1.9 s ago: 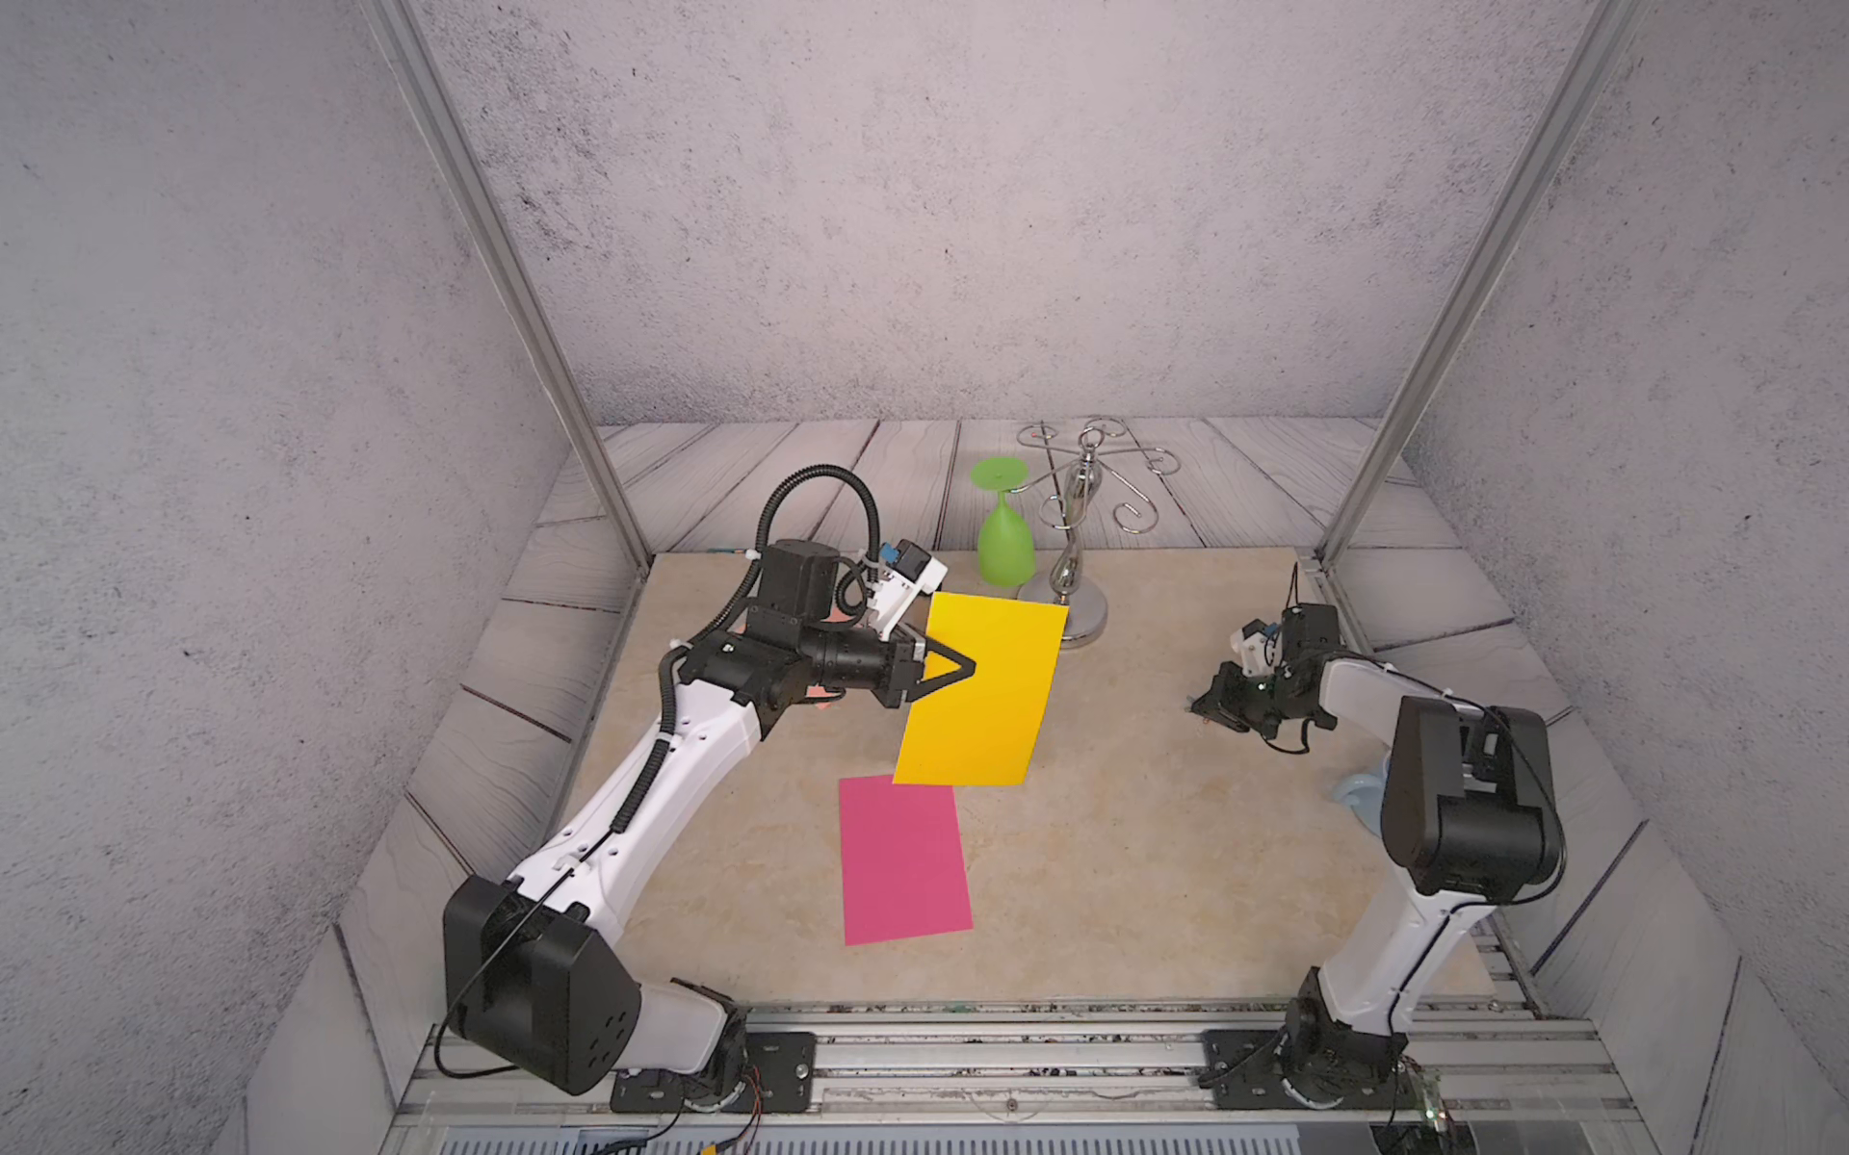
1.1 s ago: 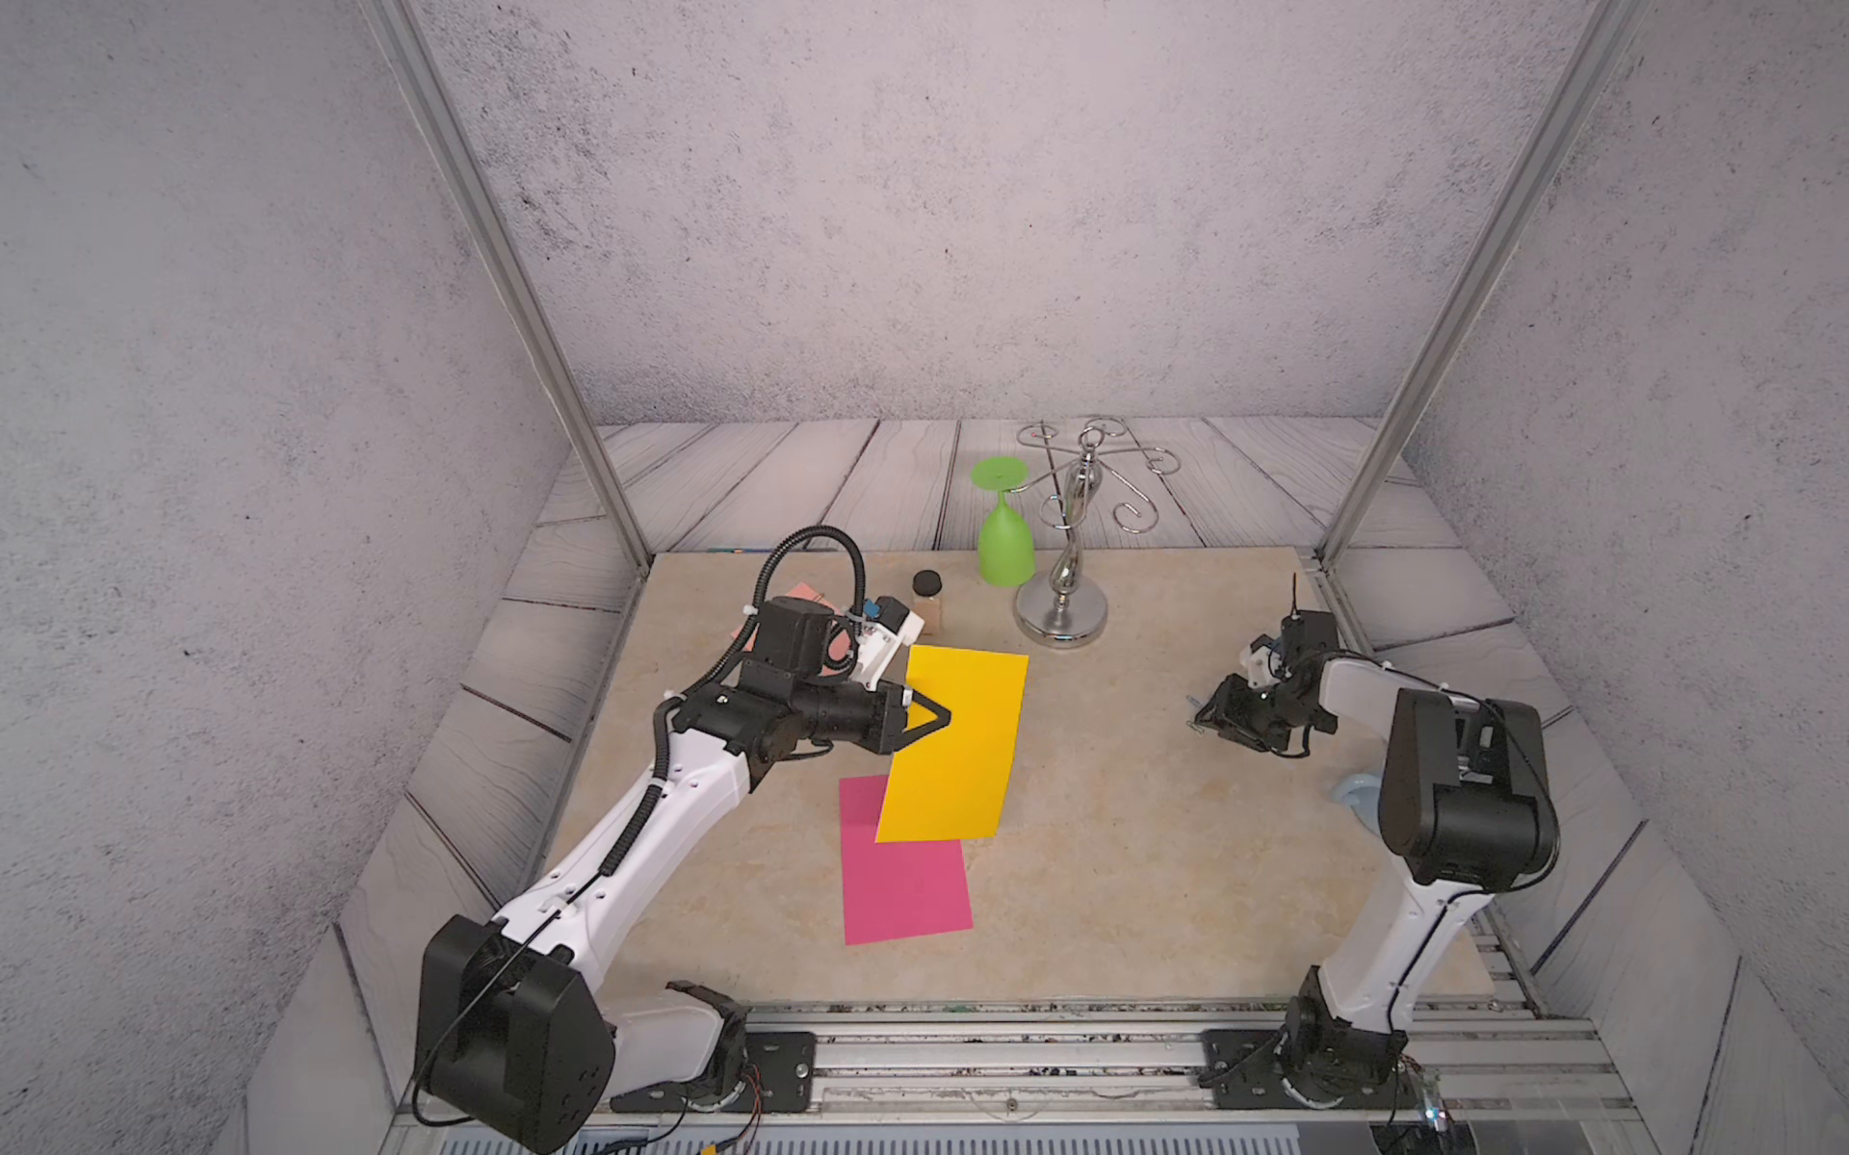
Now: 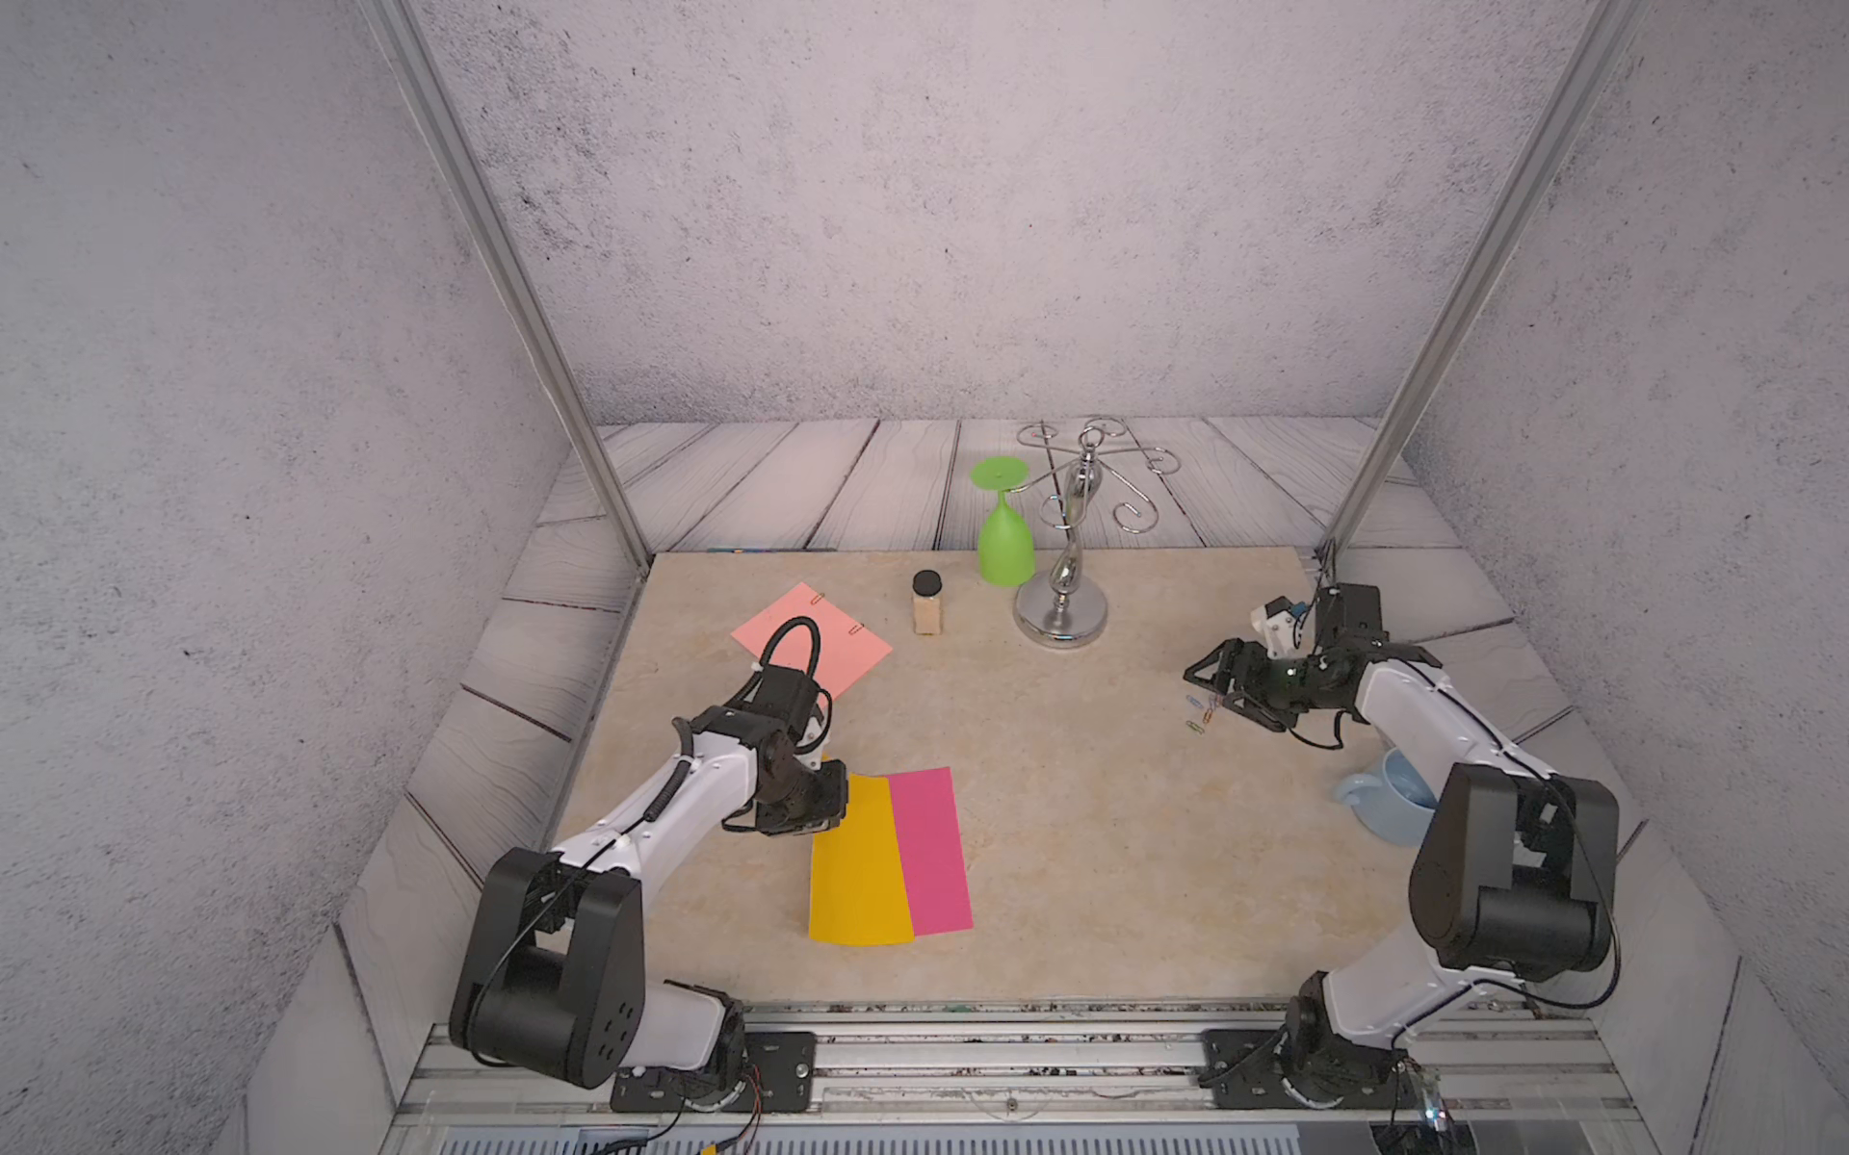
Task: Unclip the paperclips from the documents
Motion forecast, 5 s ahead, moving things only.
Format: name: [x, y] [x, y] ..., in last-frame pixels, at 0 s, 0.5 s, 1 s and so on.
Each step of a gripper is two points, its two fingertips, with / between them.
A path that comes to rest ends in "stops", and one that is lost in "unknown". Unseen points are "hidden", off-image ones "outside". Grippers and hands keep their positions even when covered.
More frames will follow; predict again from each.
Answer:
salmon paper sheet with paperclips: [812, 644] [812, 644] [812, 644] [812, 644] [812, 644] [812, 644] [825, 649] [877, 672] [944, 714] [986, 761] [1003, 780]
robot's left gripper: [835, 822]/[836, 822] [767, 834]/[819, 827] [744, 815]/[805, 806] [801, 682]/[827, 680] [824, 648]/[841, 648] [827, 666]/[845, 666] [848, 675]/[863, 675] [906, 708]/[921, 709] [992, 737]/[1007, 739] [1041, 802]/[1056, 806] [1012, 774]/[1042, 786]
robot's right gripper: [1188, 675]/[1223, 701] [1186, 674]/[1220, 701] [1180, 677]/[1214, 704] [1132, 690]/[1165, 709] [1127, 691]/[1160, 709] [1127, 695]/[1160, 712] [1127, 698]/[1160, 716] [1127, 694]/[1160, 711] [1127, 694]/[1160, 711] [1134, 696]/[1169, 710] [1147, 694]/[1188, 708]

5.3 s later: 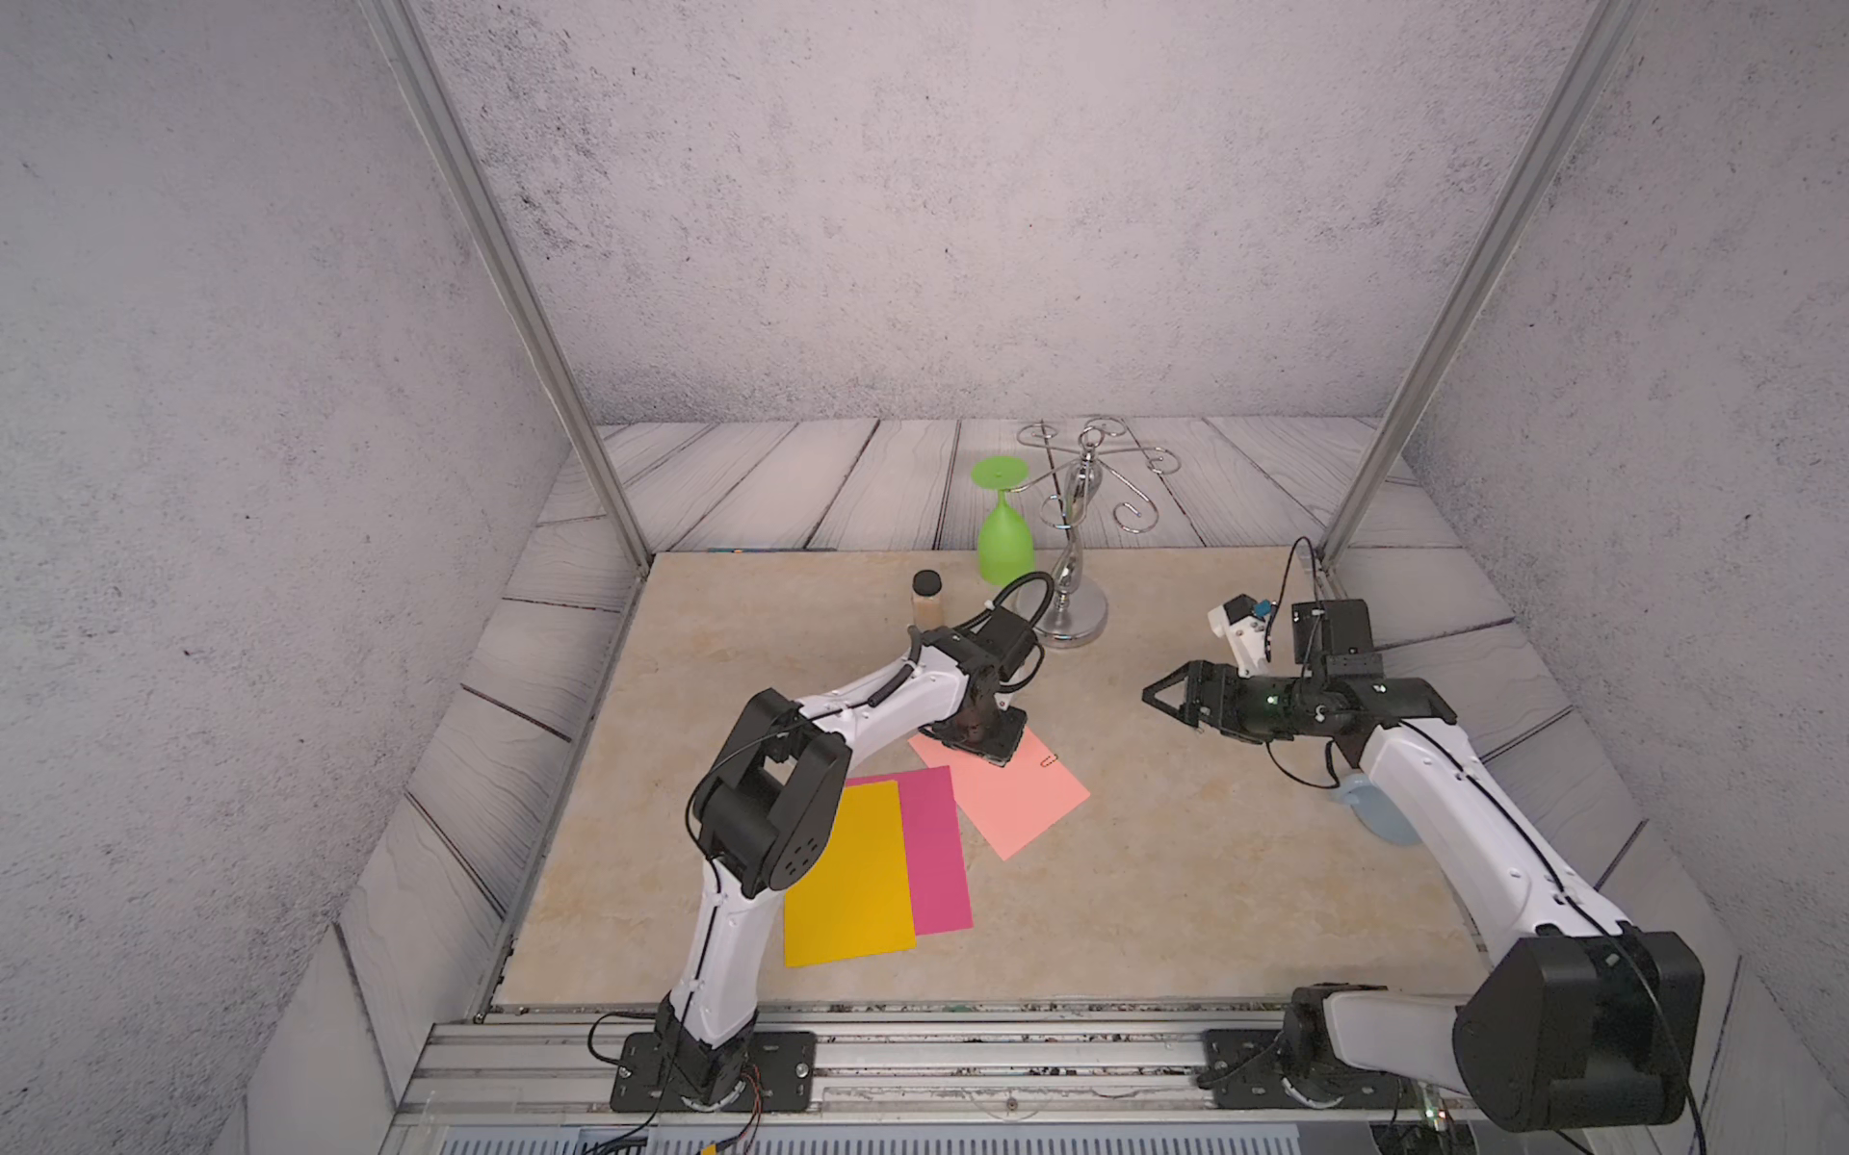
salmon paper sheet with paperclips: [1003, 780] [1011, 777] [1044, 816] [1054, 829] [1054, 829] [1057, 828] stops
robot's left gripper: [980, 747]/[1006, 757] [999, 749]/[1023, 761] [1041, 798]/[1065, 817] [1034, 743]/[1069, 762] [971, 769]/[1008, 768] [974, 796]/[1006, 793] [987, 795]/[1013, 792] [1001, 784]/[1024, 782] stops
robot's right gripper: [1146, 695]/[1187, 709] [1144, 712]/[1185, 726] [1151, 717]/[1193, 731] [1161, 716]/[1206, 730] [1131, 741]/[1172, 757] [1102, 769]/[1141, 782] [1100, 777]/[1136, 789] [1106, 793]/[1131, 802] stops

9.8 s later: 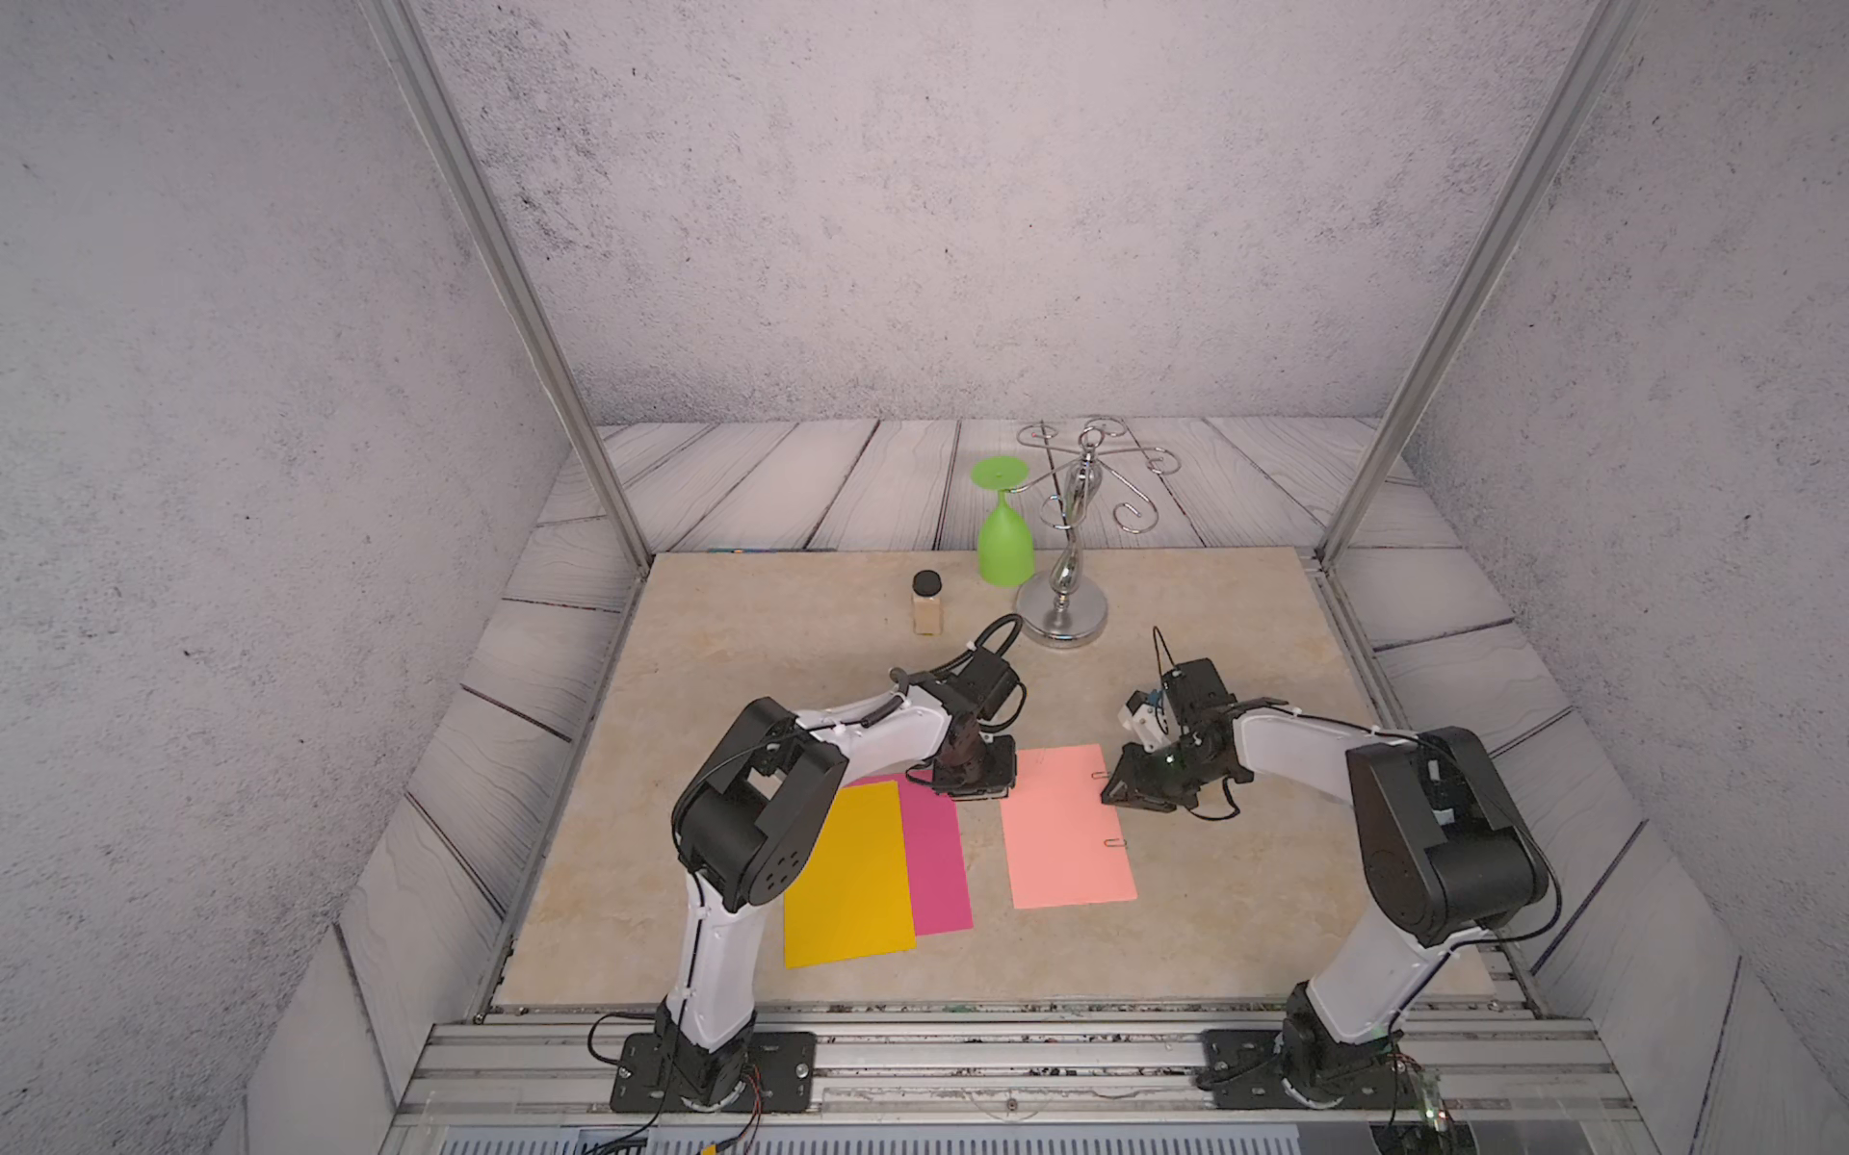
salmon paper sheet with paperclips: [1063, 826] [1064, 826] [1069, 826] [1069, 820] [1072, 814] [1069, 811] [1068, 811] [1078, 801] [1087, 770] [1077, 763] [1067, 756]
robot's left gripper: [988, 794]/[1007, 793] [997, 799]/[1012, 797] [1004, 802]/[1016, 800] [1010, 800]/[1021, 798] [1018, 797]/[1028, 795] [1027, 792]/[1037, 791] [1030, 792]/[1039, 790] [1000, 781]/[1015, 778] [997, 734]/[1027, 726] [1028, 709]/[1053, 701] [1049, 694]/[1065, 689]
robot's right gripper: [1104, 800]/[1115, 803] [1103, 801]/[1114, 804] [1102, 801]/[1114, 804] [1090, 798]/[1114, 804] [1071, 789]/[1108, 801] [1055, 793]/[1091, 803] [1061, 800]/[1082, 807] [1072, 786]/[1085, 792] [1086, 752]/[1095, 760] [1077, 740]/[1082, 746] [1065, 744]/[1070, 750]

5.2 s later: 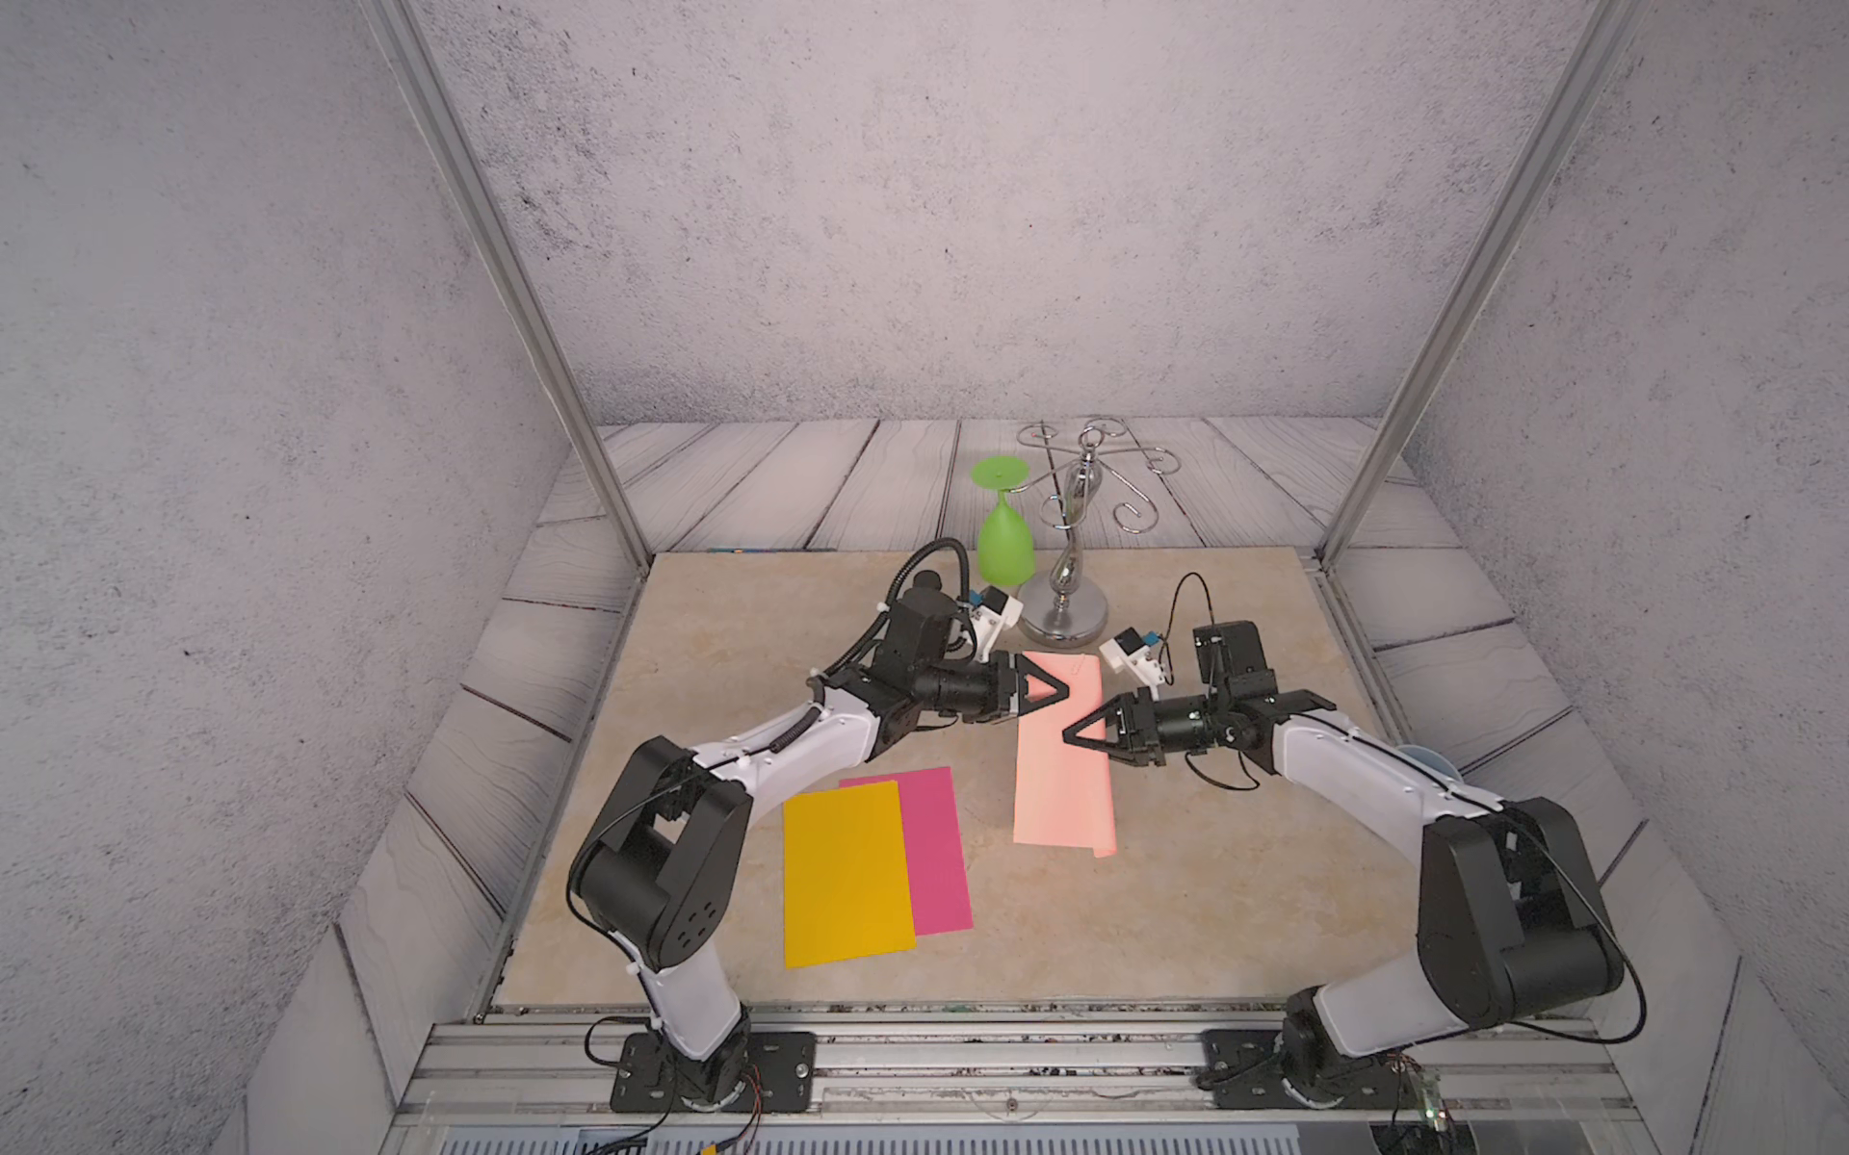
salmon paper sheet with paperclips: [1063, 754] [1060, 752] [1050, 754] [1024, 757] [1011, 759] [1018, 764] [1018, 767] [1017, 768] [1014, 772] stops
robot's left gripper: [1056, 695]/[1069, 690] [1068, 699]/[1073, 697] [1070, 700]/[1070, 700] [1042, 717]/[1043, 717] [1031, 731]/[1032, 731] [1040, 735]/[1040, 735] [1038, 742]/[1038, 742] [1036, 745]/[1037, 746] stops
robot's right gripper: [1063, 737]/[1067, 742] [1057, 738]/[1061, 743] [1056, 740]/[1065, 748] [1078, 724]/[1107, 718] [1081, 697]/[1107, 679] [1055, 714]/[1063, 697] [1049, 719]/[1052, 709] stops

